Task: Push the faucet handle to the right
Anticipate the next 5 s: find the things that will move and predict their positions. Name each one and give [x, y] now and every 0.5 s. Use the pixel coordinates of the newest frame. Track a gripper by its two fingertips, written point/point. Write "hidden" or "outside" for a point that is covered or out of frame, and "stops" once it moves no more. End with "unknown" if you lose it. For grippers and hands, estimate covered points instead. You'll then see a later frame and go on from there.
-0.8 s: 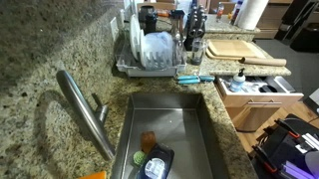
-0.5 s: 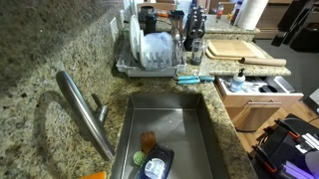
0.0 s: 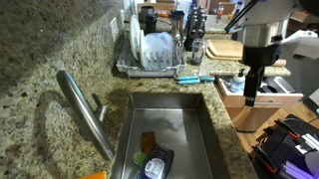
gripper: [254, 89]/[250, 102] [237, 95]/[230, 110] [191, 112]/[183, 130] [183, 111]/[173, 128] [149, 107]/[137, 121] [141, 95]/[128, 107] [125, 91]/[112, 103] [120, 93]/[106, 106] [117, 91]/[103, 104] [110, 89]/[95, 102] [108, 87]/[92, 98]

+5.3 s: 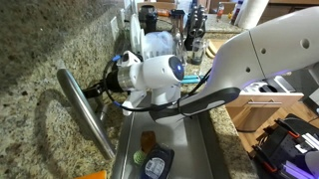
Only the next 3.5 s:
gripper: [100, 82]/[83, 93] [104, 81]/[88, 92] [112, 78]/[96, 89] [98, 68]/[79, 77] [101, 78]/[81, 87] [108, 85]/[90, 95] [113, 89]/[96, 99] [111, 81]/[94, 88]

